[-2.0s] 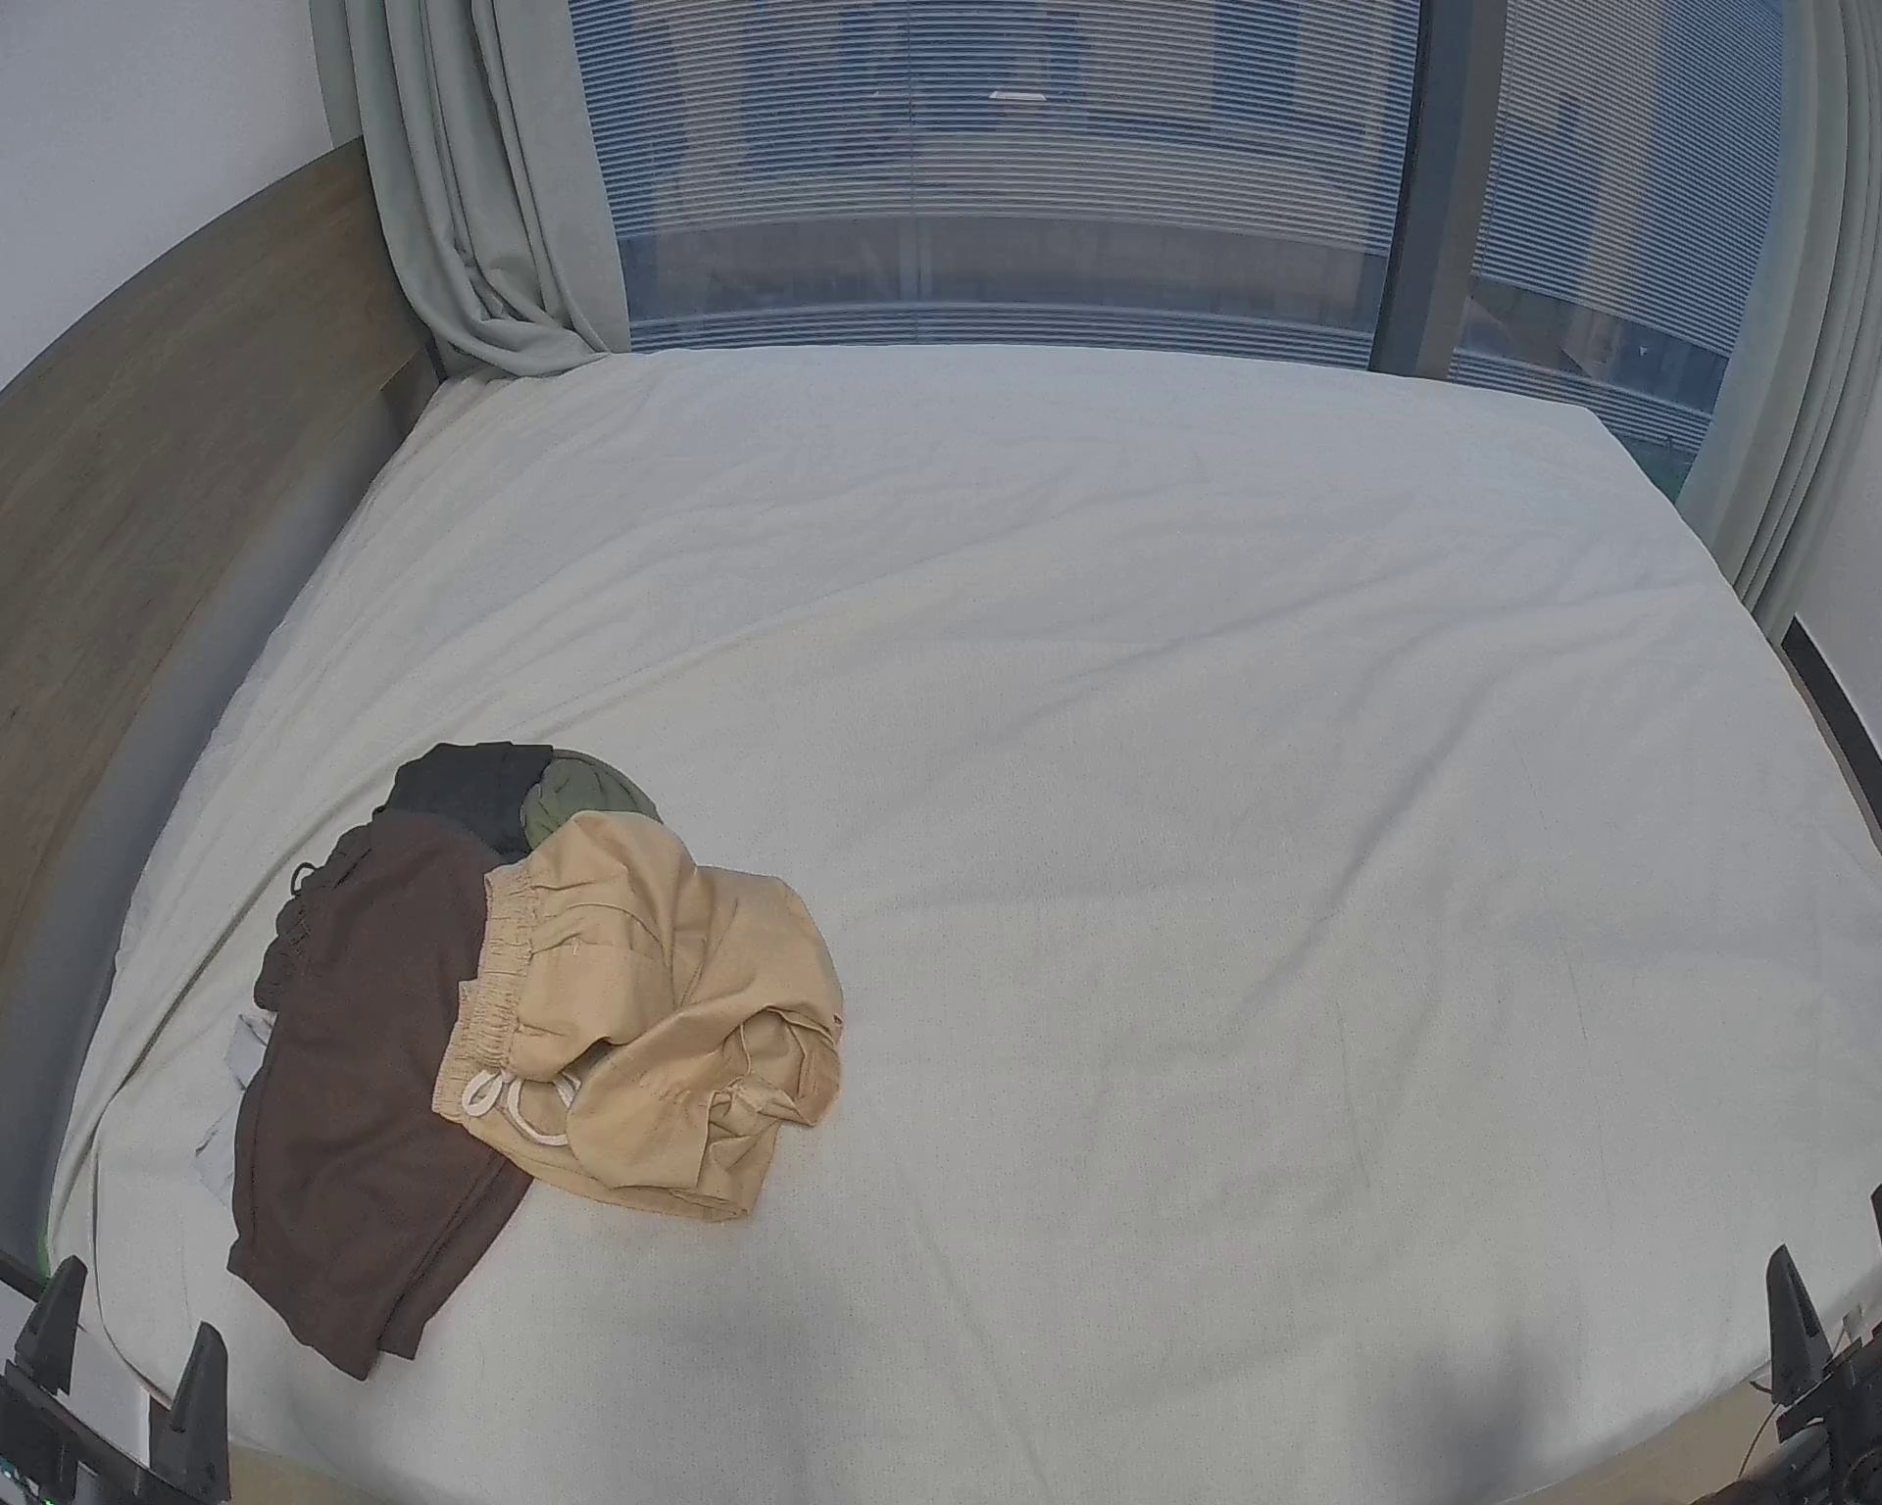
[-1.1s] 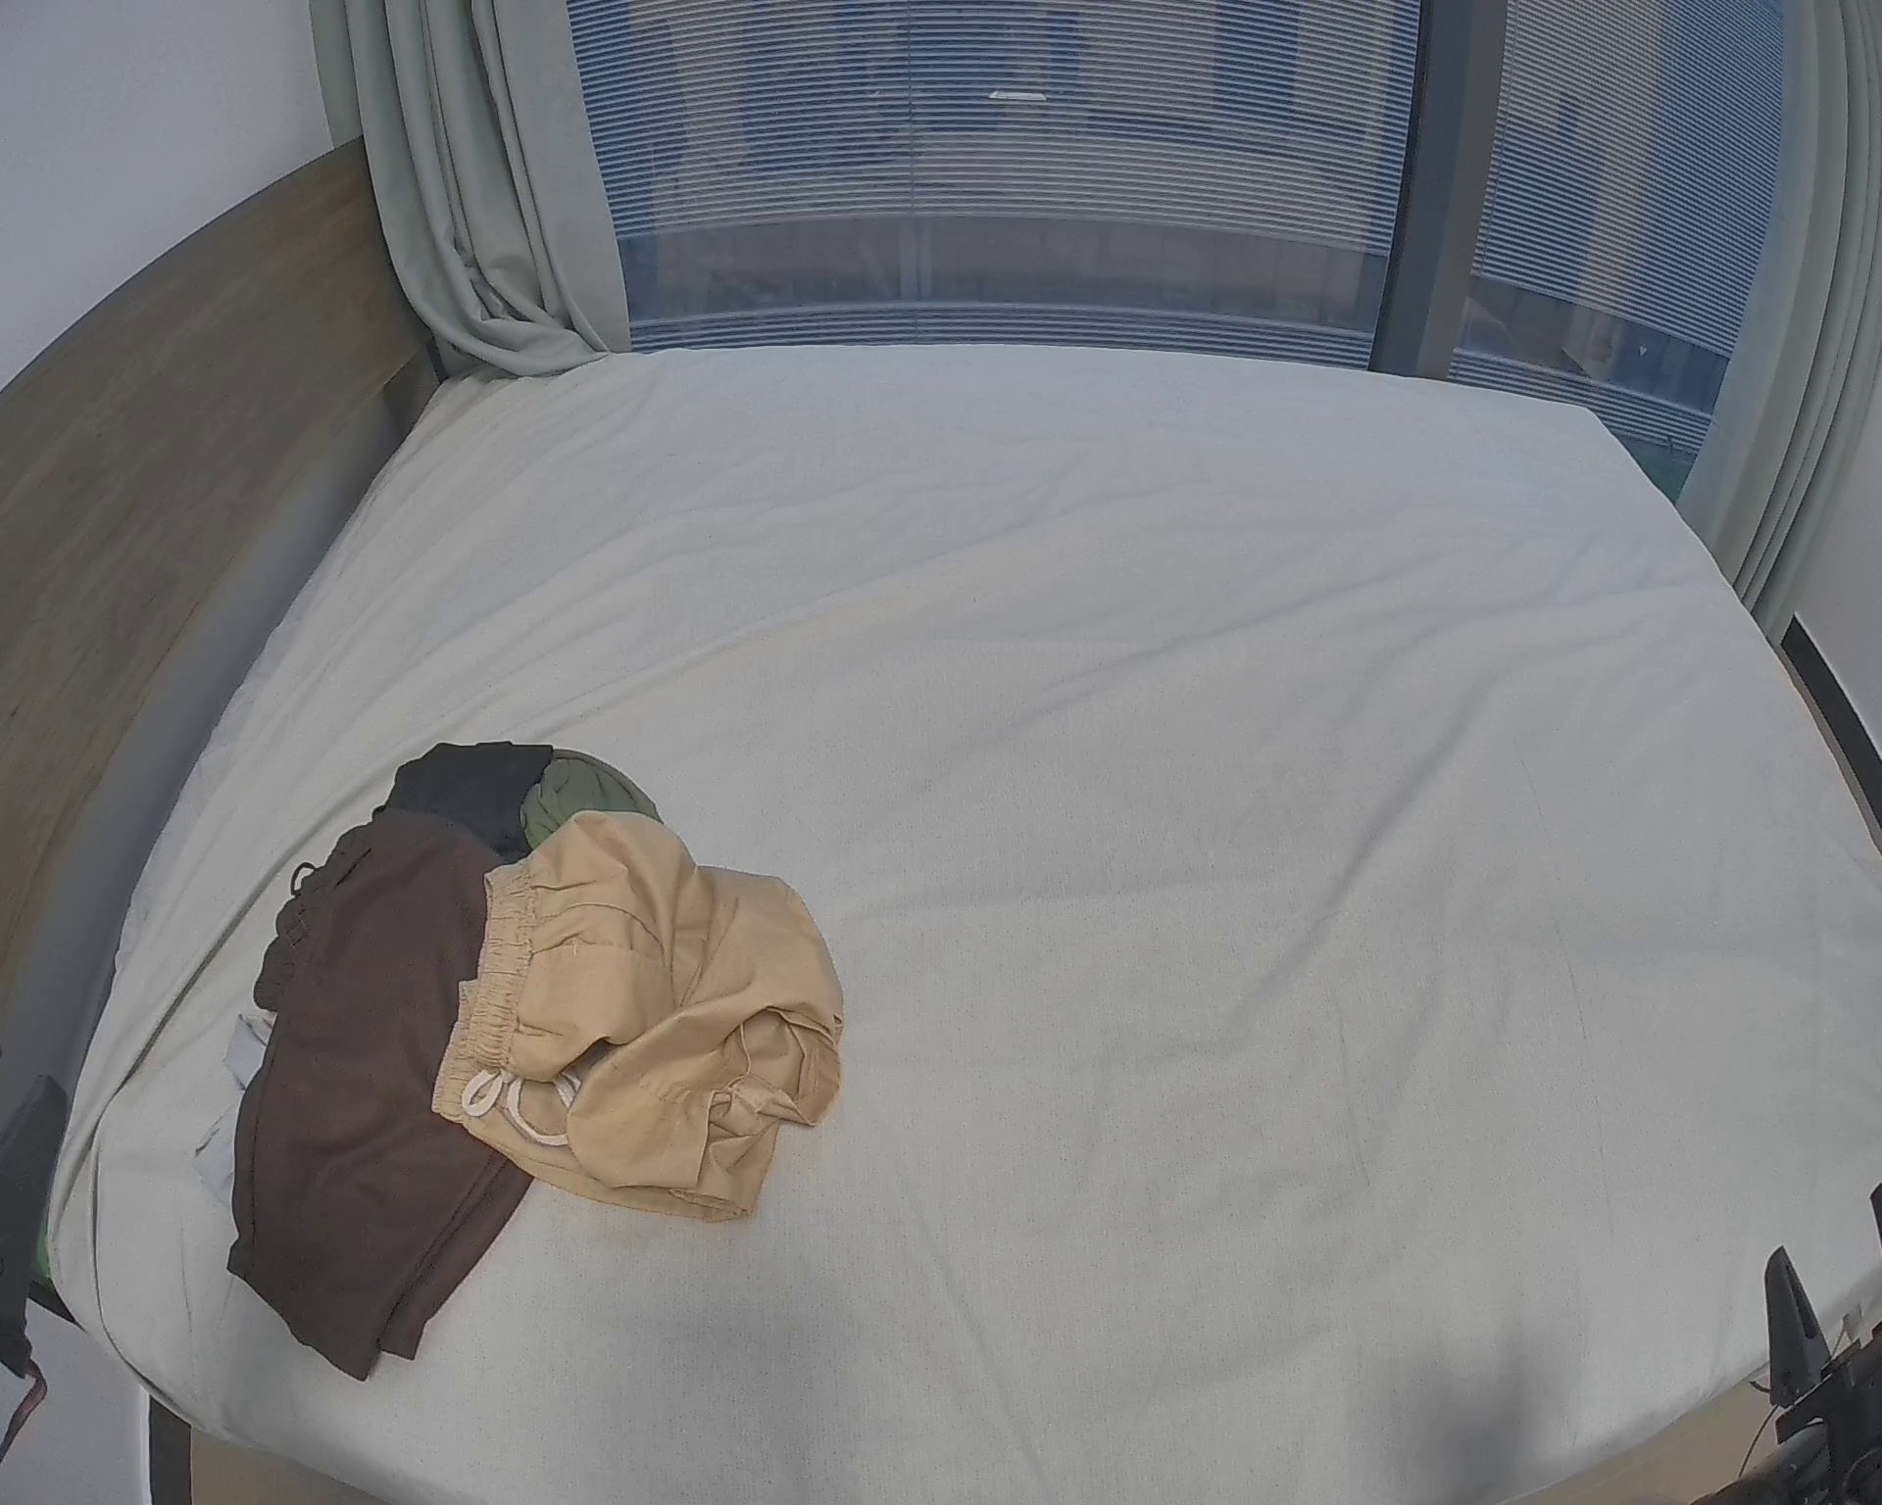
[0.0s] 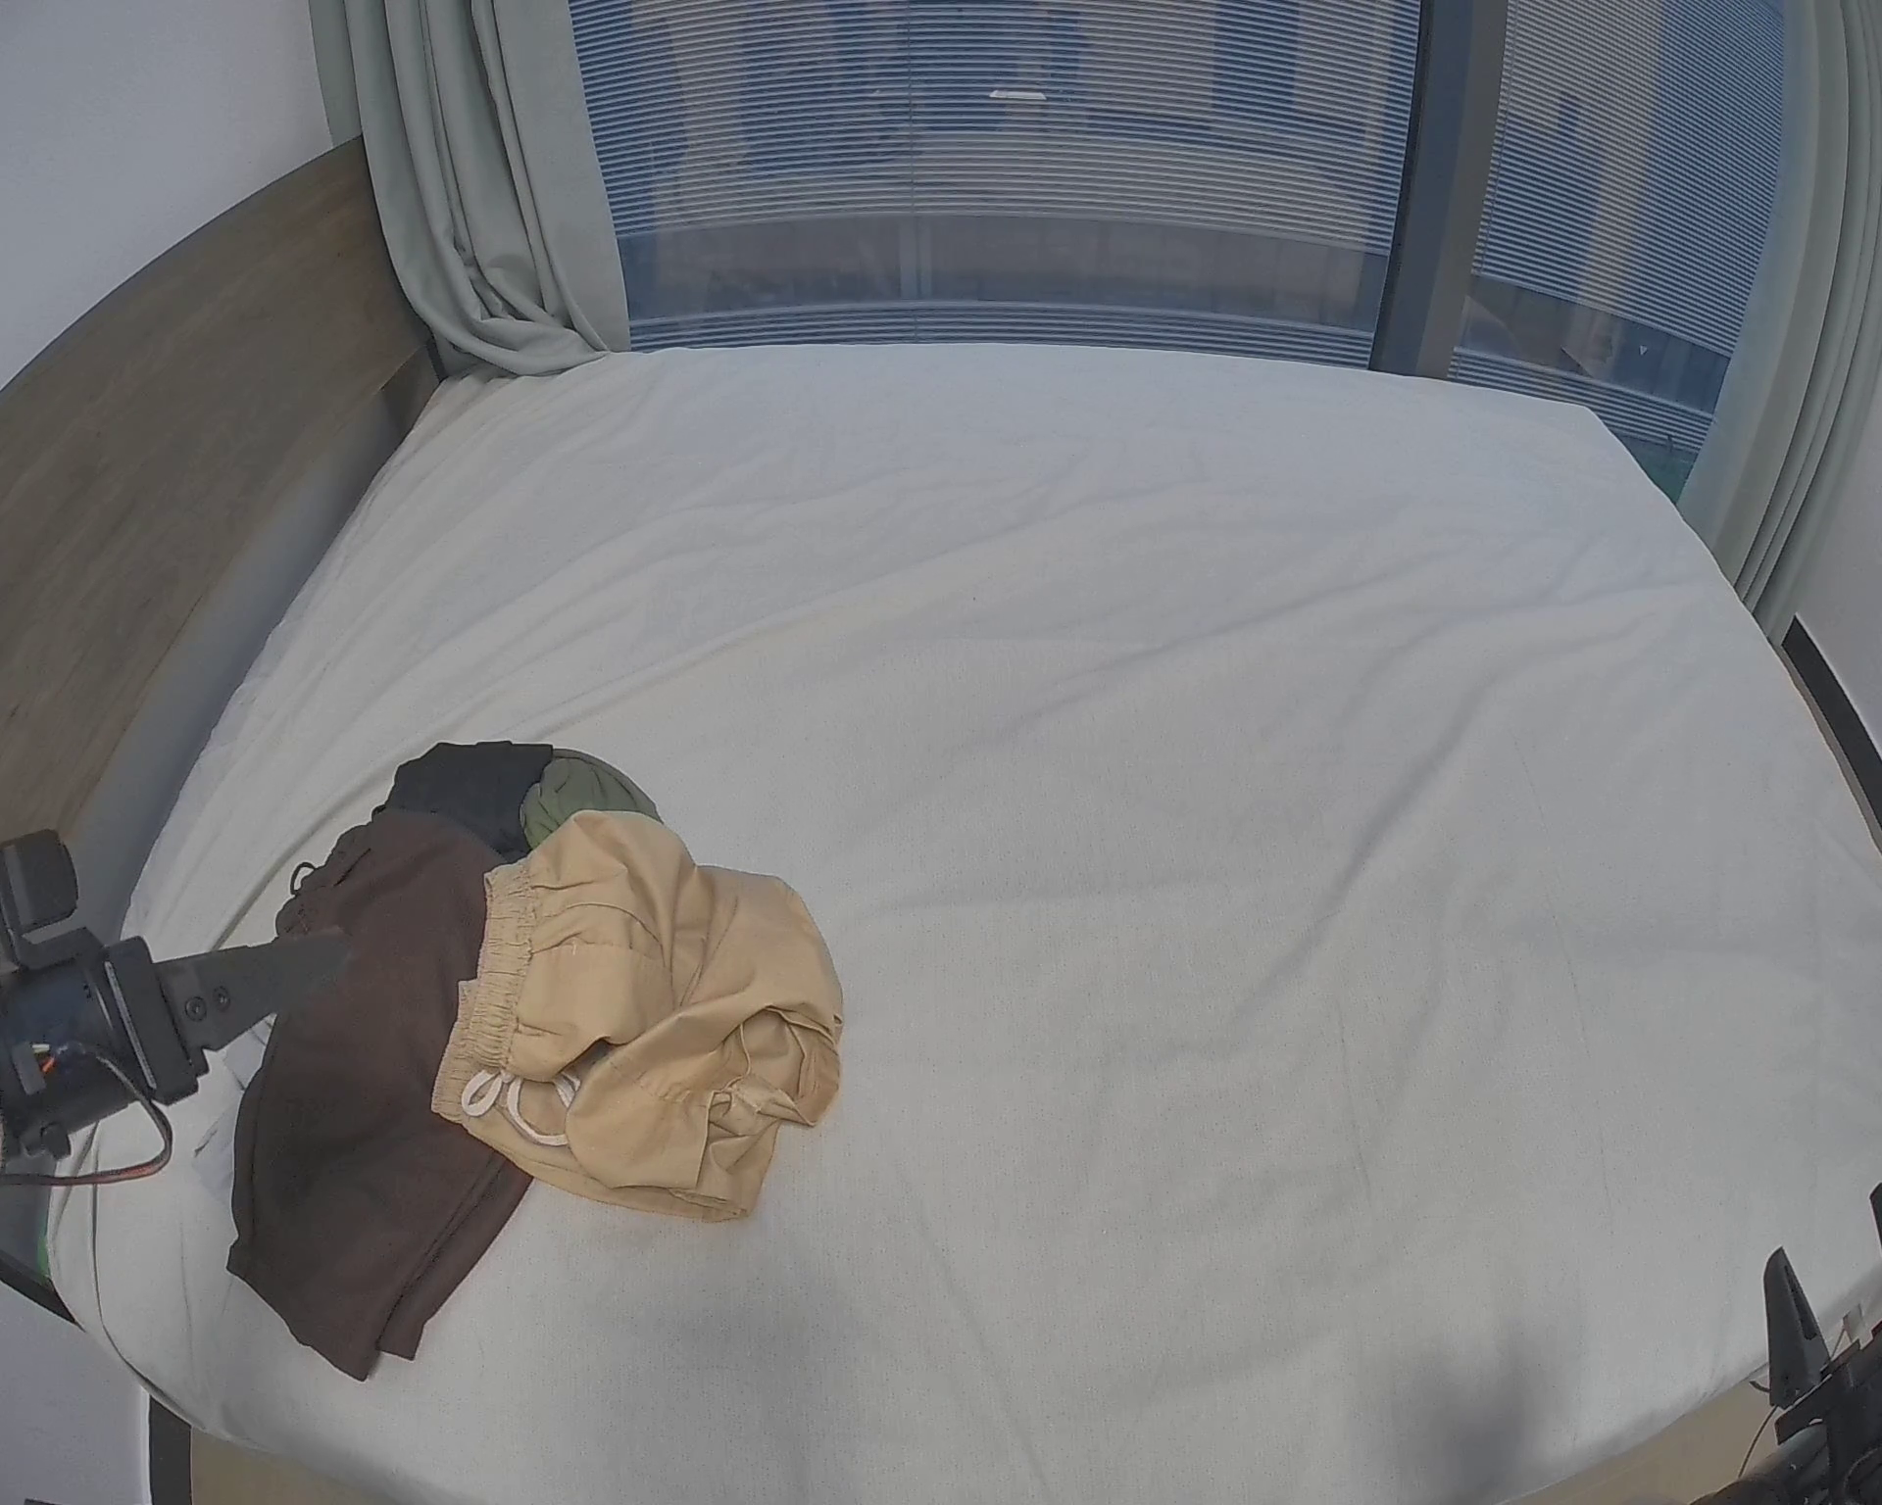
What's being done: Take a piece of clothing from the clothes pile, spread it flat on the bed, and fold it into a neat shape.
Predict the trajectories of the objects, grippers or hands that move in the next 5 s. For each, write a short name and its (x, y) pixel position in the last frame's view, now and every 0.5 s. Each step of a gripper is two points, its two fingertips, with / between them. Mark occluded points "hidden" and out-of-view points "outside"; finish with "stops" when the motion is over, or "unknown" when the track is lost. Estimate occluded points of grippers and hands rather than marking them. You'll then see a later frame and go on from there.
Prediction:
robot's left gripper: (249, 949)/(334, 936) (319, 931)/(405, 907) (380, 929)/(465, 900) (428, 924)/(513, 894) (465, 927)/(550, 898) (508, 938)/(593, 912) (535, 930)/(589, 914) (562, 939)/(567, 937) (548, 842)/(552, 839) (560, 820)/(564, 815) (582, 736)/(583, 727)

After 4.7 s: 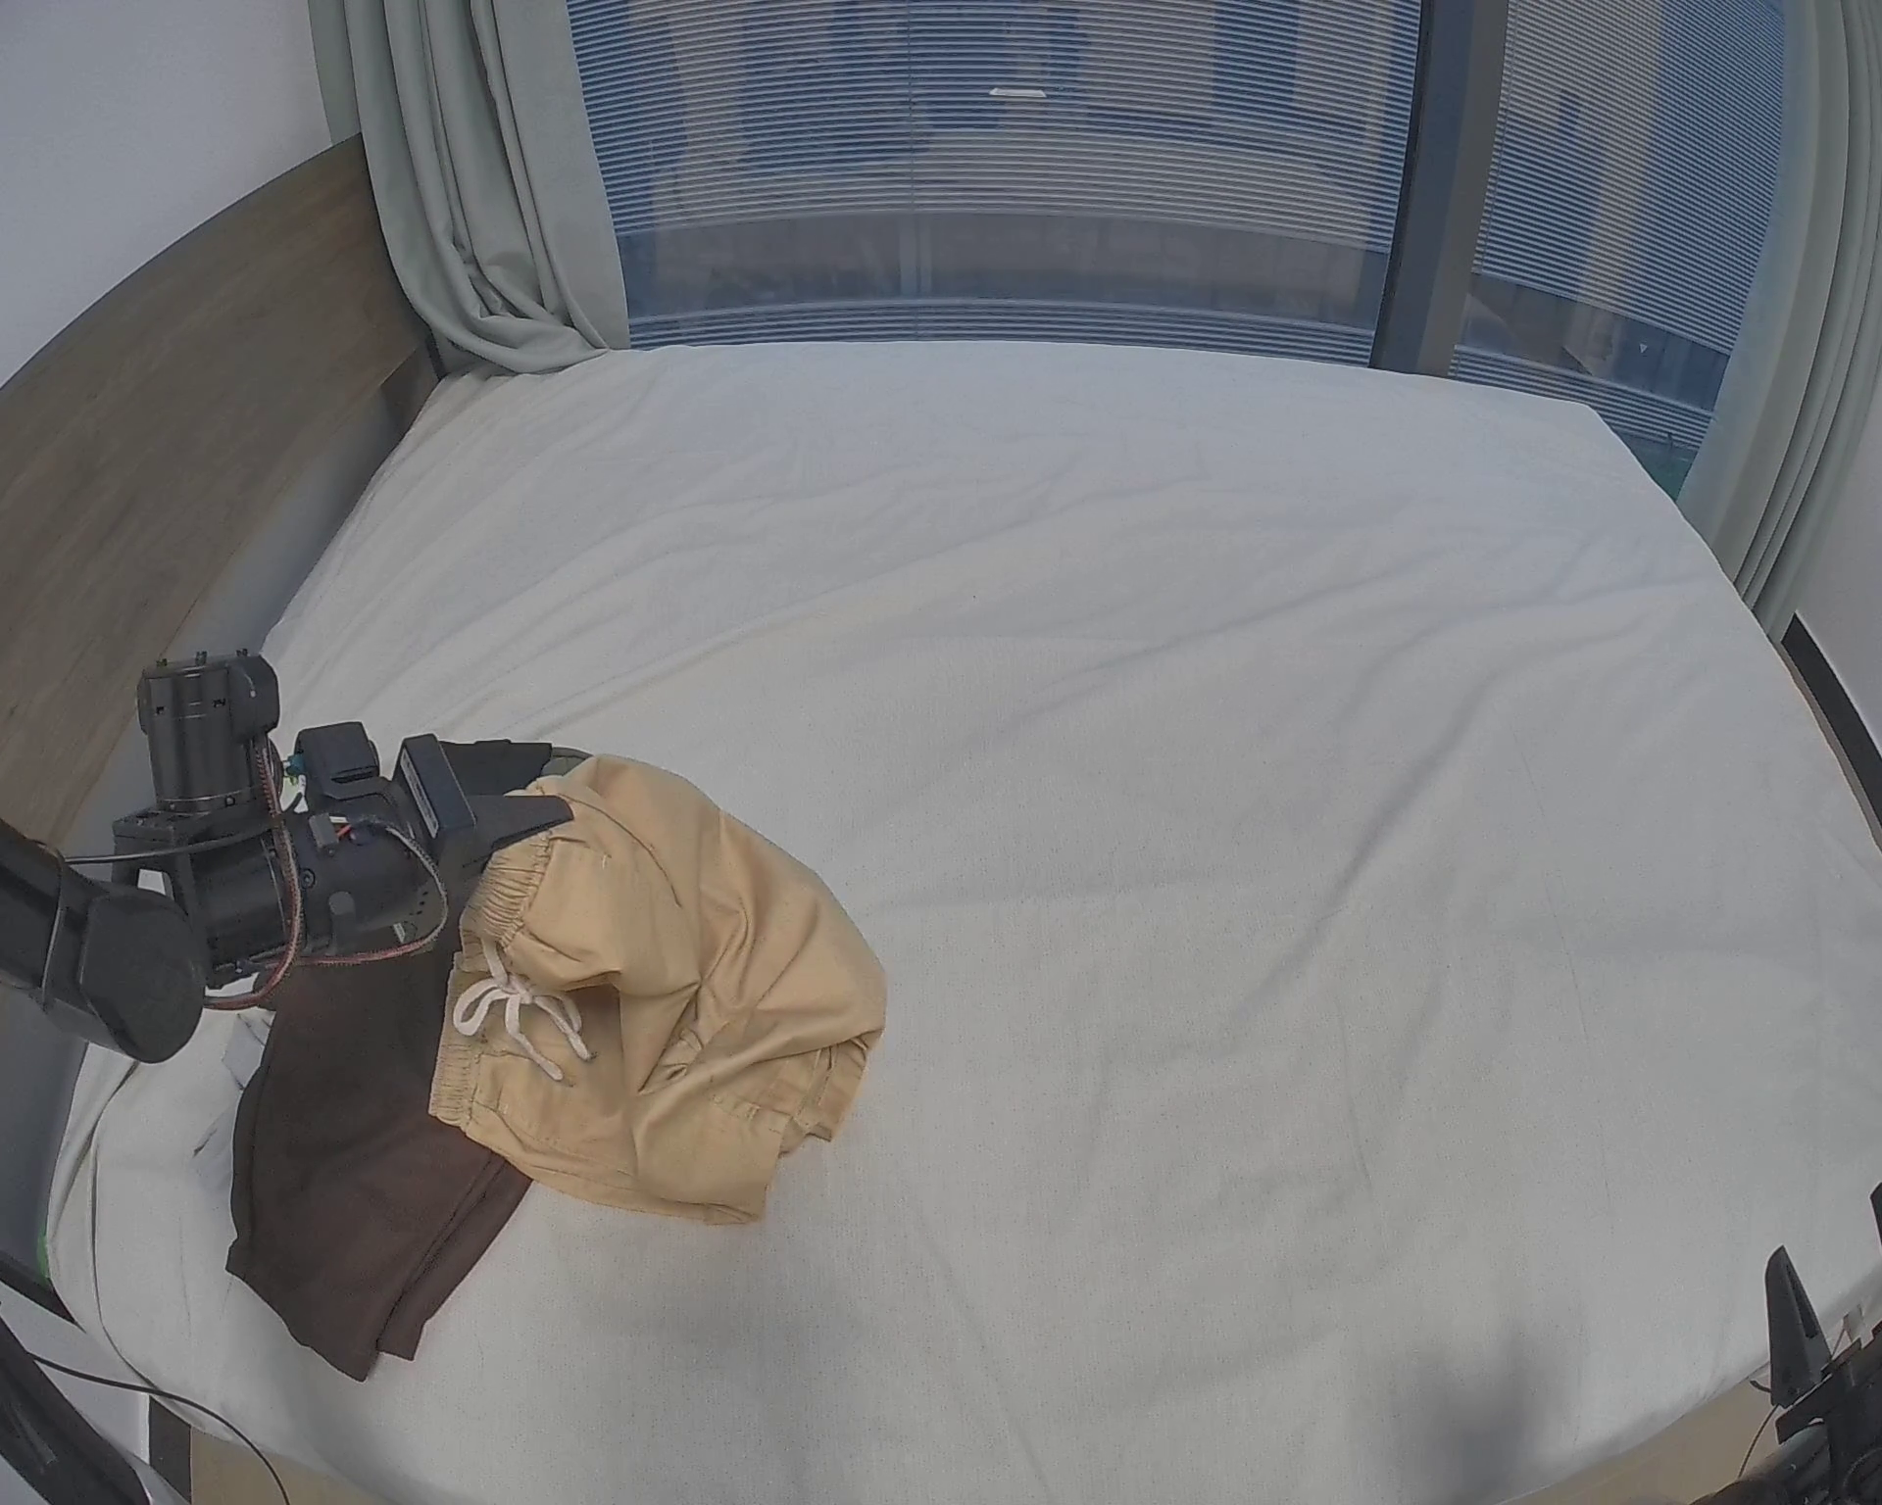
tan drawstring shorts: (656, 994) (685, 999) (715, 1005) (754, 964) (832, 920) (959, 885) (1094, 905) (1141, 929) (1299, 921) (1215, 943) (1134, 982)
robot's left gripper: (562, 813)/(565, 806) (587, 734)/(588, 724) (656, 746)/(657, 736) (717, 619)/(716, 607) (817, 518)/(815, 504) (968, 438)/(965, 421) (1179, 478)/(1177, 462) (1308, 498)/(1307, 483) (1480, 420)/(1478, 403) (1217, 519)/(1217, 505) (949, 715)/(951, 704)

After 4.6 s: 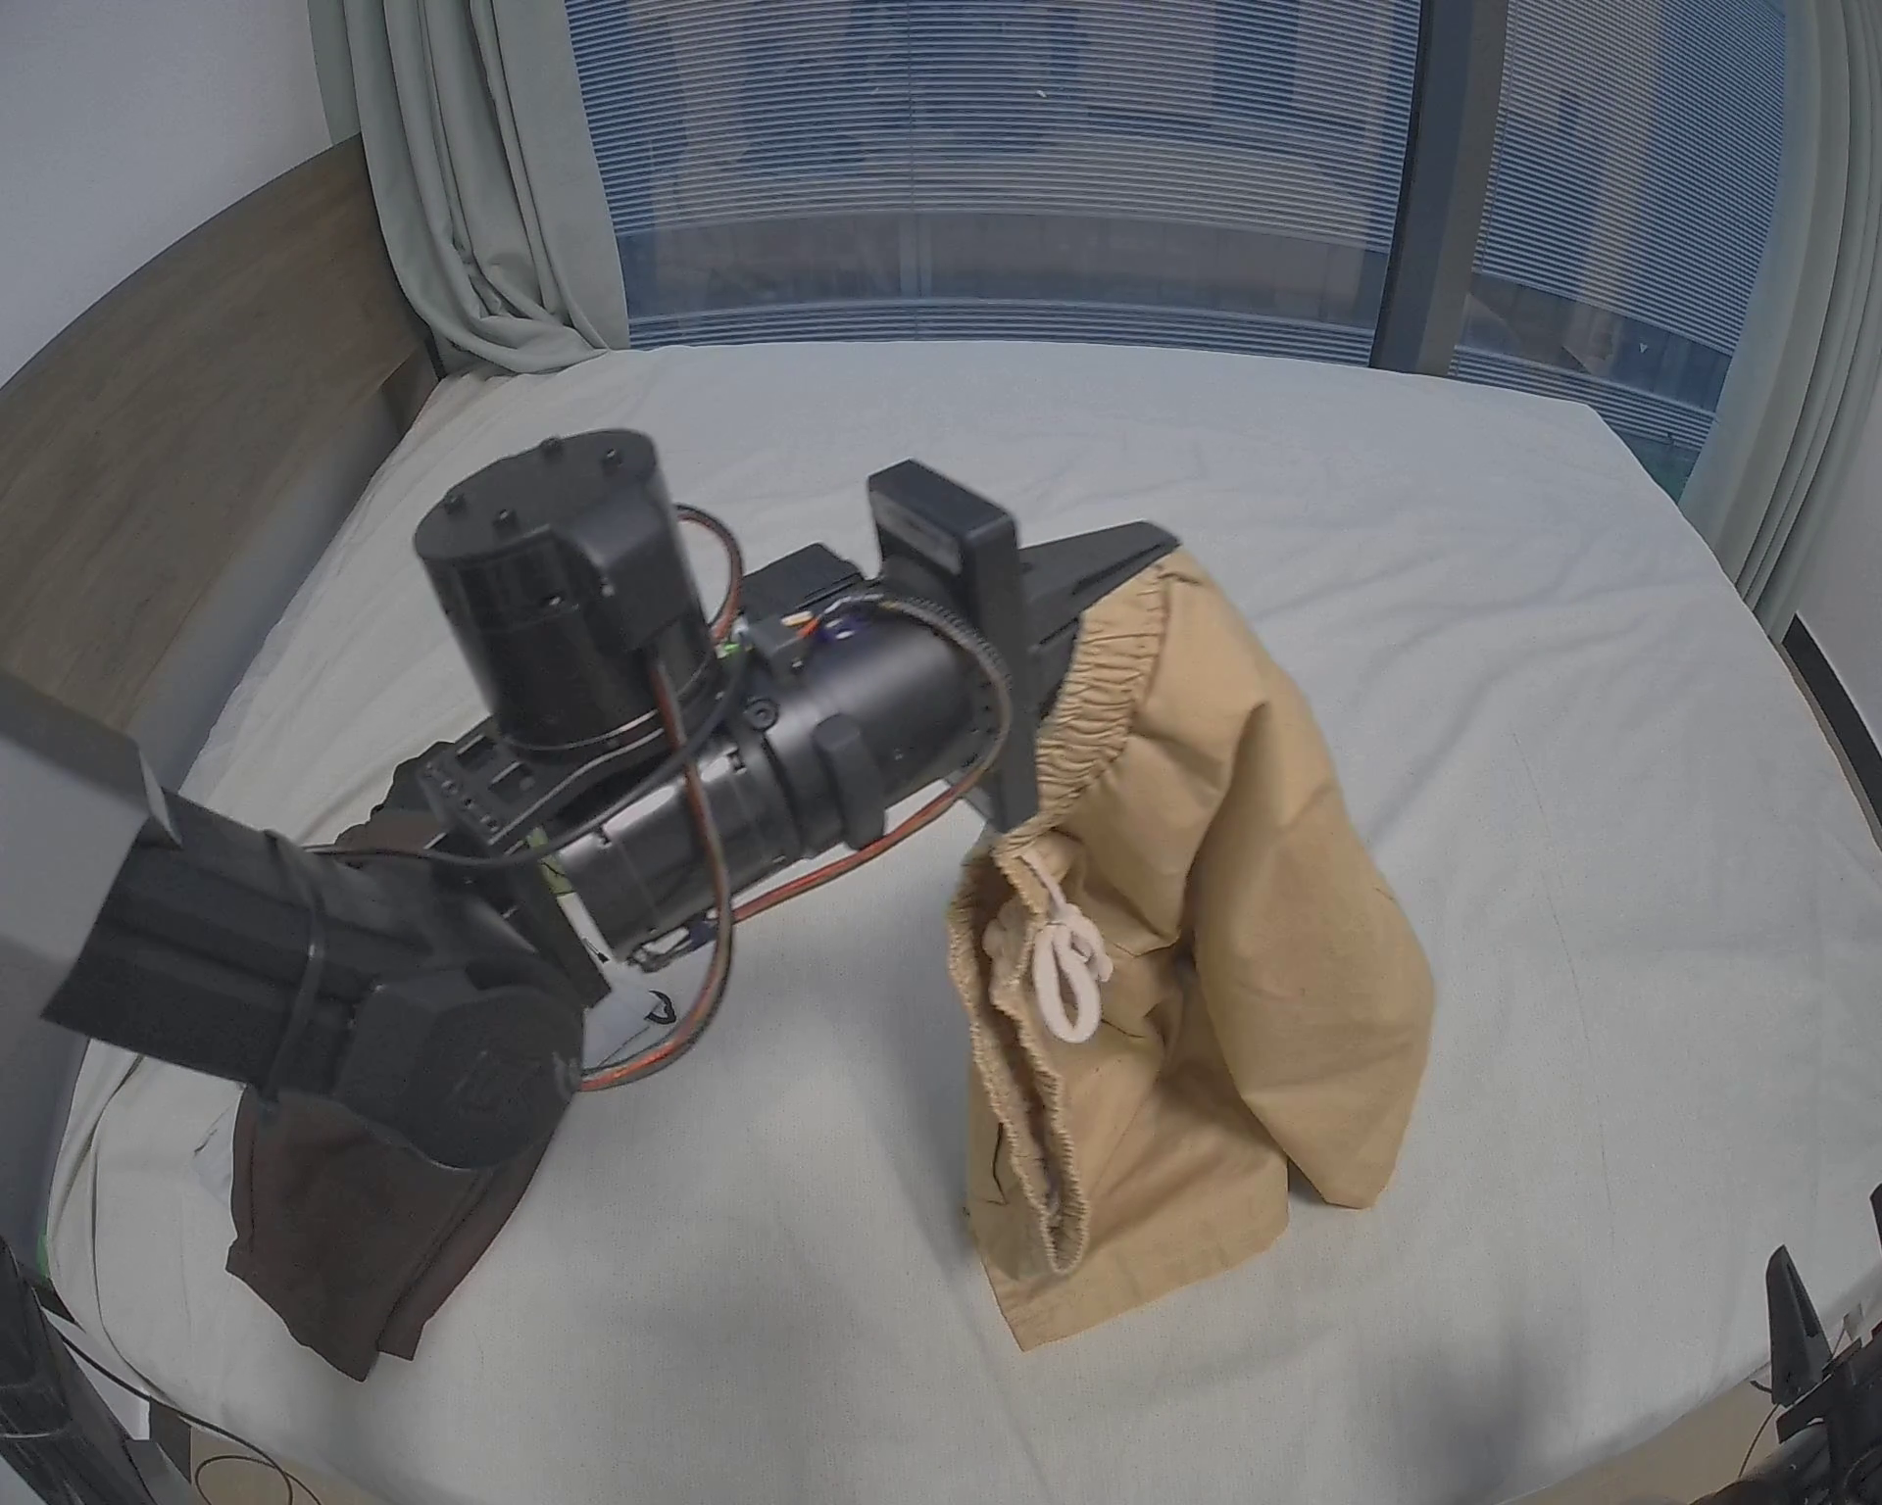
tan drawstring shorts: (1185, 950) (1121, 990) (1058, 1030) (994, 1070) stops
robot's left gripper: (1143, 554)/(1143, 541) (898, 746)/(899, 736) (718, 865)/(720, 859) (629, 905)/(632, 902) (628, 972)/(632, 969) (630, 968)/(633, 966) (633, 966)/(636, 965) (634, 950)/(637, 947) (632, 931)/(635, 929) stops
robot's right gripper: (1786, 1242)/(1880, 1185) (1786, 1242)/(1880, 1185) (1786, 1242)/(1880, 1184) (1785, 1243)/(1880, 1183) (1786, 1243)/(1880, 1183) (1790, 1239)/(1880, 1185) outside (1858, 749)/(1879, 785) (1550, 637)/(1621, 668) (1455, 717)/(1535, 737) (1388, 901)/(1465, 920)

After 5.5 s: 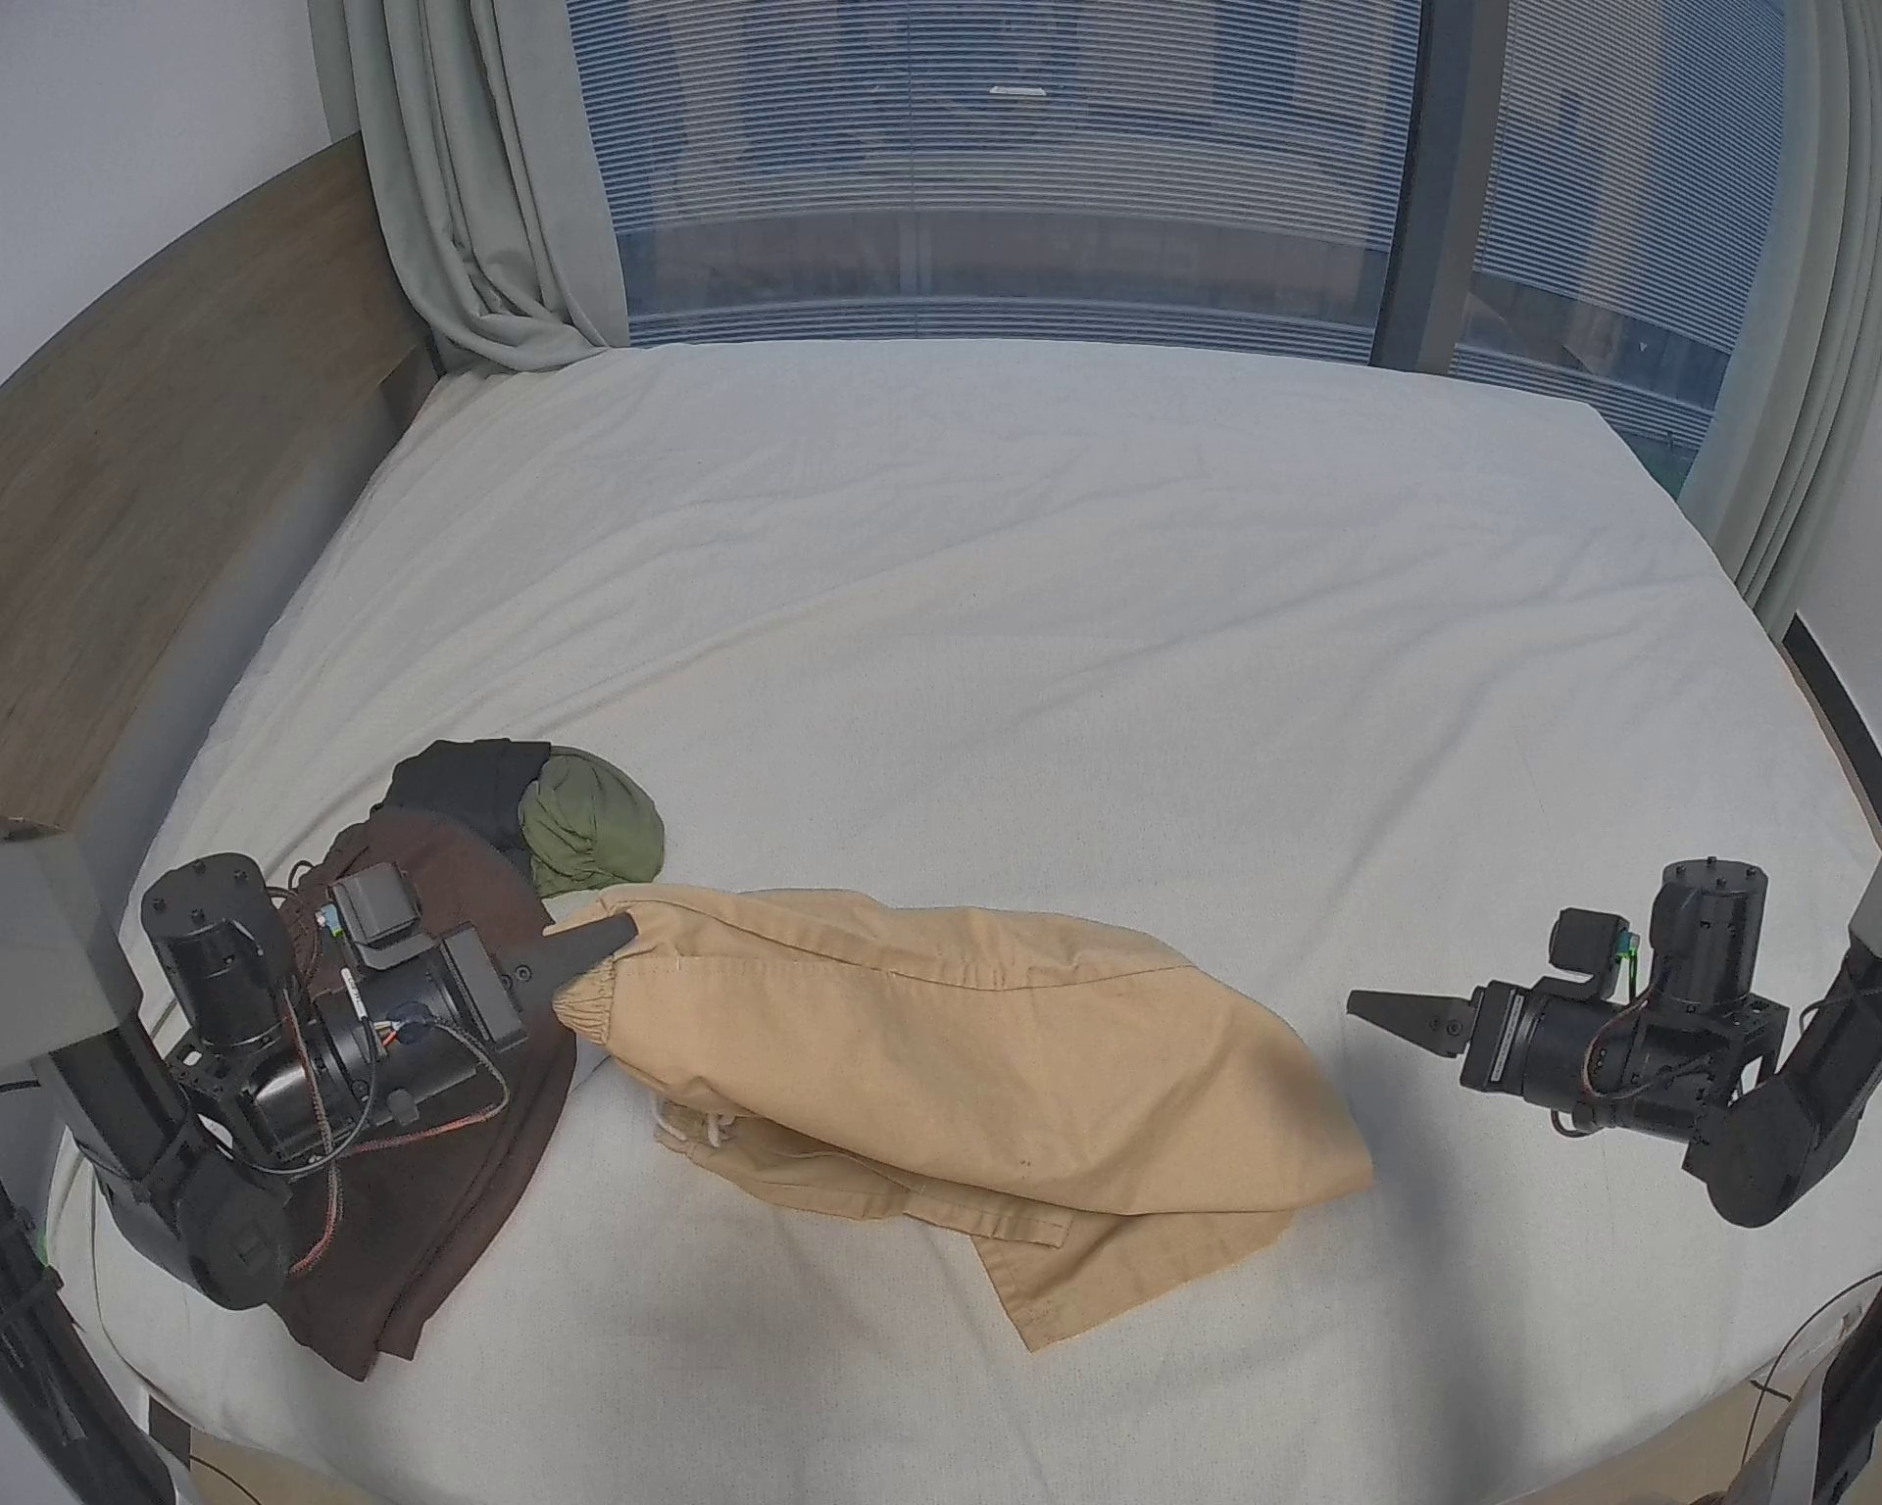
tan drawstring shorts: (988, 1079) (988, 1079) (985, 1077) (980, 1077) (966, 1086) (955, 1097) (950, 1099) (950, 1099) (950, 1098) (945, 1102) (938, 1110)
robot's left gripper: (623, 924)/(626, 922) (624, 921)/(627, 919) (624, 919)/(627, 917) (622, 917)/(625, 915) (595, 904)/(598, 901) (587, 930)/(590, 928) (595, 945)/(598, 944) (597, 944)/(600, 942) (597, 942)/(600, 941) (593, 940)/(596, 938) (578, 934)/(580, 932)
robot's right gripper: (1355, 996)/(1433, 1012) (1318, 1040)/(1396, 1052) (1281, 1089)/(1360, 1099) (1296, 1106)/(1300, 1107) (1248, 1223)/(1252, 1223) (1233, 1287)/(1242, 1284) (1229, 1116)/(1296, 1126) (1202, 1074)/(1270, 1103) (1183, 1077)/(1223, 1104) (1217, 1067)/(1220, 1069) (1186, 1156)/(1196, 1157)

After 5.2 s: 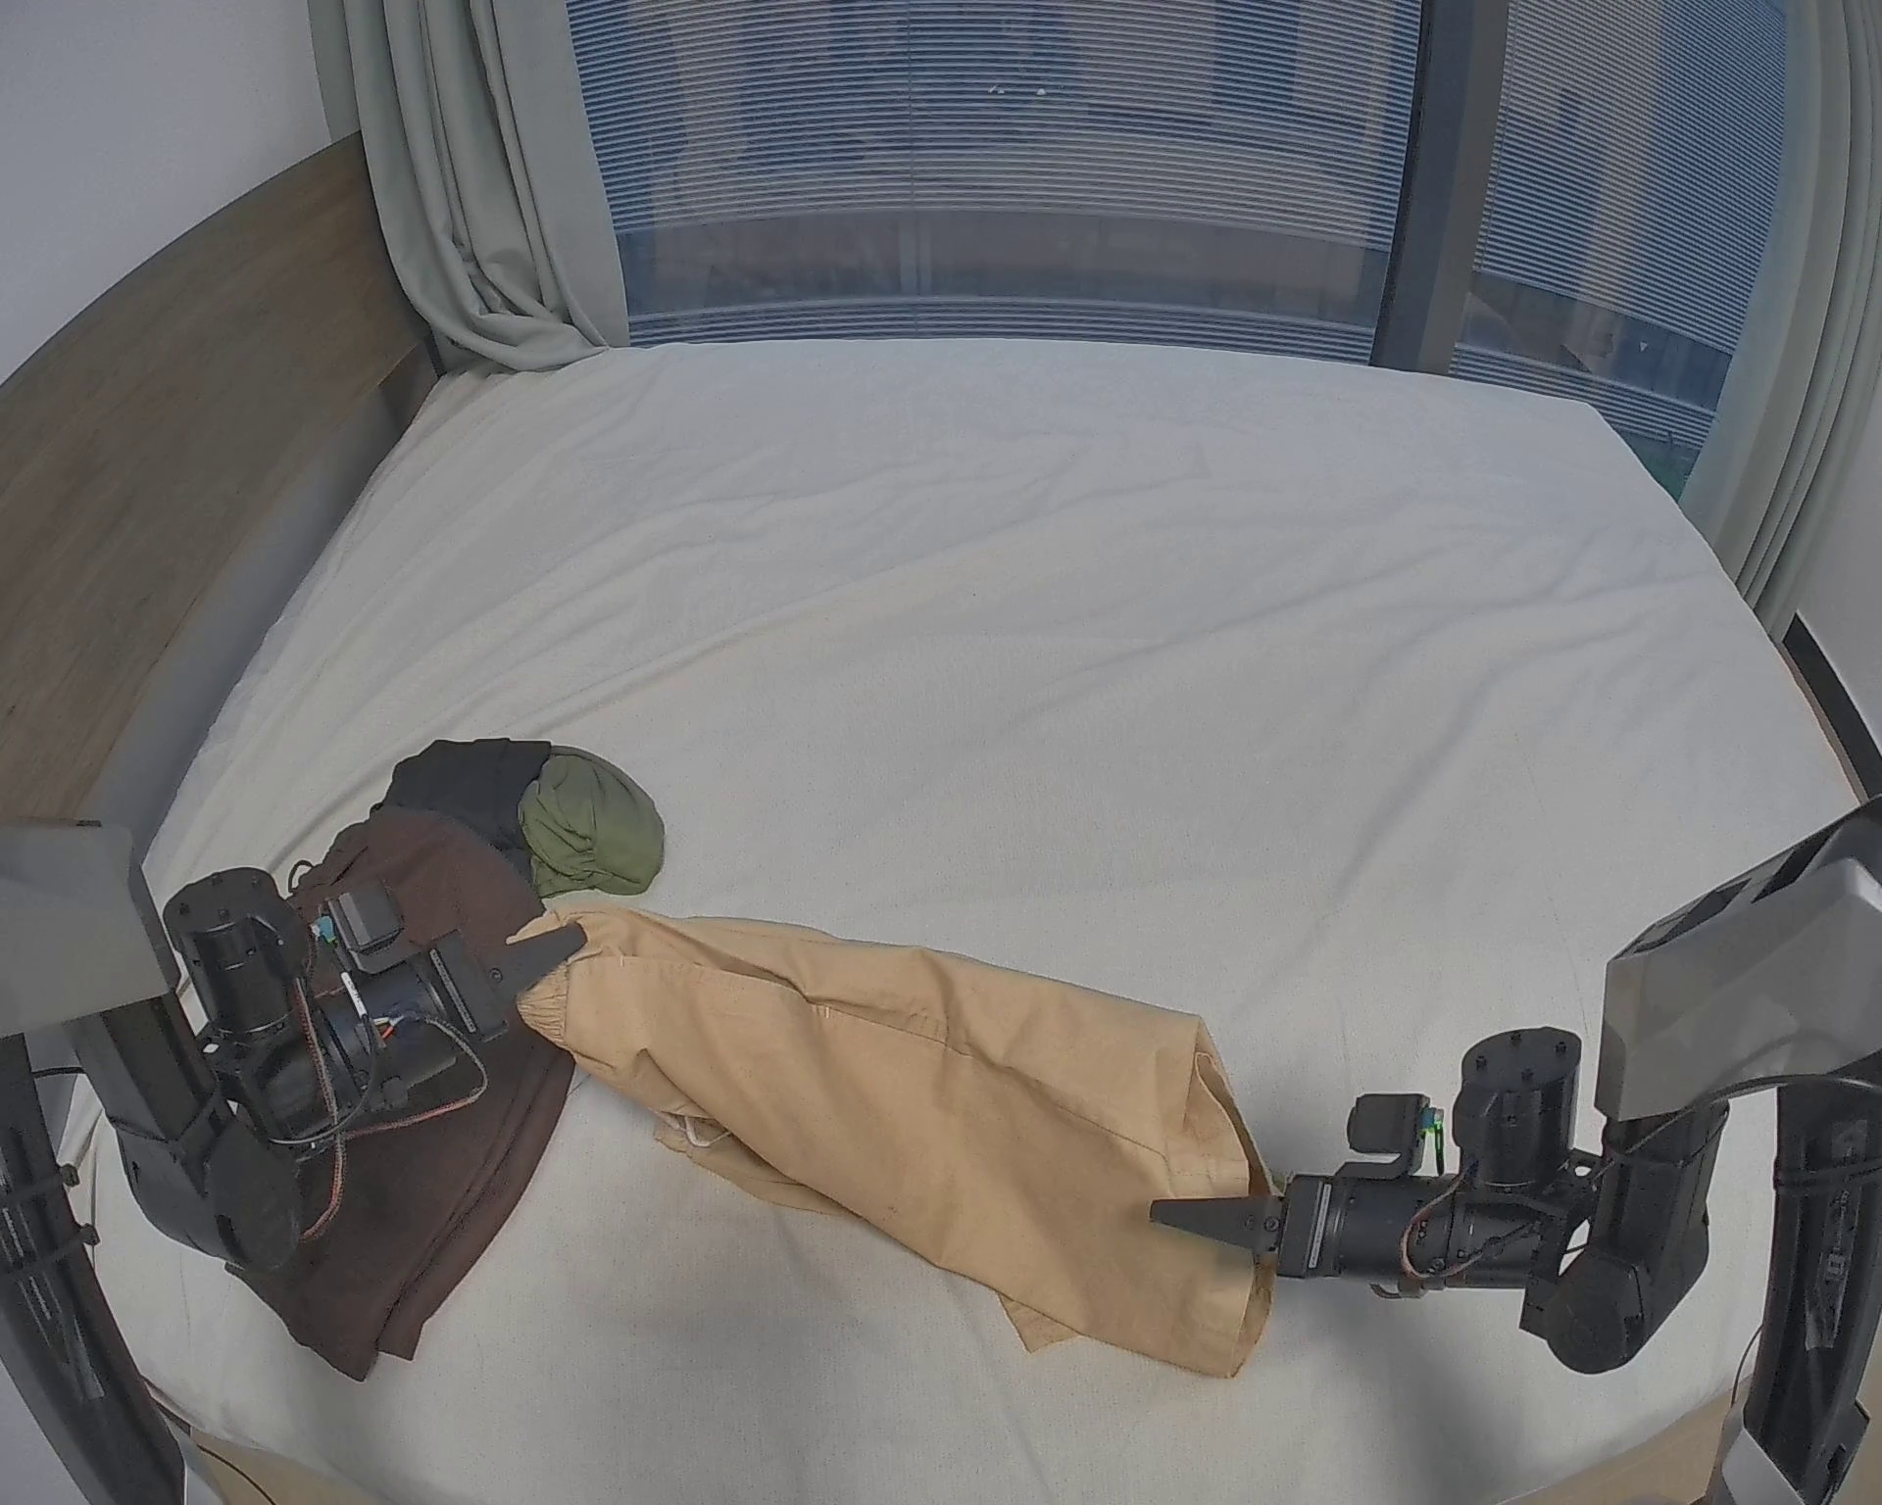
tan drawstring shorts: (935, 1114) (936, 1114) (938, 1114) (941, 1108) (944, 1111) (944, 1111) (944, 1111) (944, 1111) (944, 1111) (948, 1095) (968, 1075)
robot's left gripper: (572, 933)/(575, 931) (572, 936)/(575, 933) (574, 936)/(577, 935) (578, 933)/(581, 931) (581, 931)/(584, 929) (582, 931)/(585, 930) (584, 930)/(588, 929) (589, 931)/(592, 929) (590, 925)/(593, 924) (587, 903)/(591, 902) (585, 897)/(588, 897)
robot's right gripper: (1157, 1204)/(1215, 1206) (1154, 1170)/(1225, 1181) (1184, 1142)/(1200, 1149) (1237, 1070)/(1239, 1072) (1274, 1065)/(1277, 1070) (1212, 1098)/(1250, 1131) (1178, 1113)/(1222, 1136) (1157, 1106)/(1201, 1122) (1176, 1122)/(1179, 1122) (1212, 1078)/(1214, 1078) (1263, 982)/(1265, 983)

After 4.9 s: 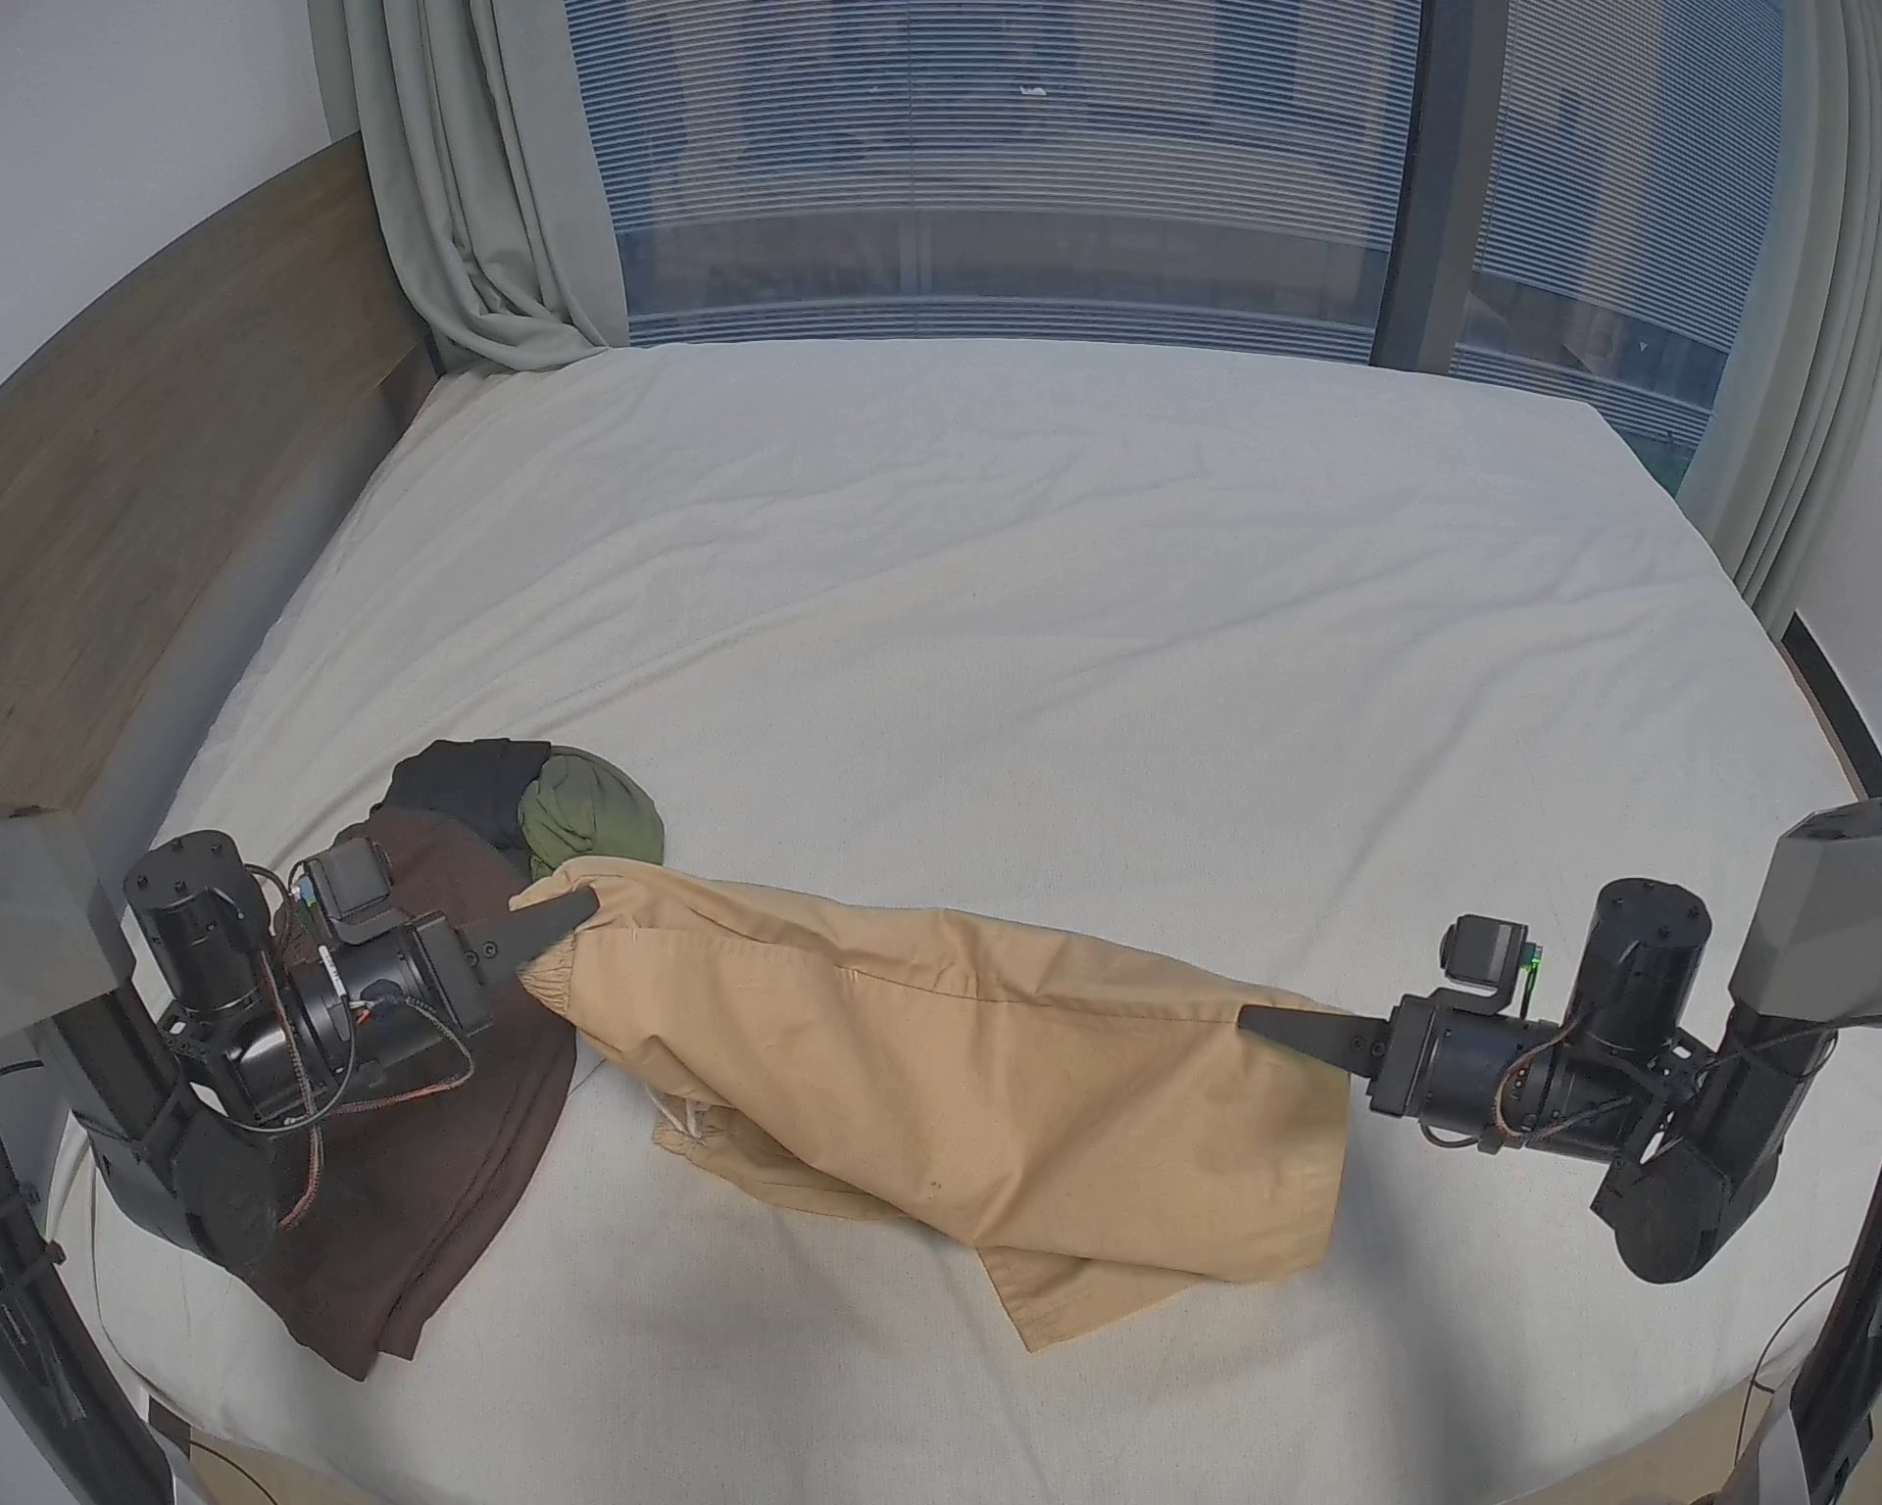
tan drawstring shorts: (962, 1079) (994, 1058) (1005, 1040) (1016, 1023) (1022, 1008) (1026, 996) (1024, 991) (1017, 979) (1017, 964) stops
robot's left gripper: (583, 896)/(586, 895) (587, 879)/(590, 879) (586, 869)/(590, 869) (586, 862)/(589, 863) (582, 850)/(585, 851) (563, 818)/(567, 818) (557, 801)/(560, 801) (553, 769)/(557, 769) (582, 737)/(586, 737) (603, 705)/(607, 704) (640, 697)/(644, 696)
robot's right gripper: (1250, 1004)/(1252, 1004) (1319, 905)/(1320, 906) (1358, 856)/(1359, 857) (1393, 807)/(1394, 809) (1422, 769)/(1422, 771) (1442, 748)/(1443, 750) (1440, 749)/(1441, 750) (1413, 701)/(1415, 703) (1395, 684)/(1396, 686) (1372, 681)/(1373, 682) (1359, 676)/(1361, 677)

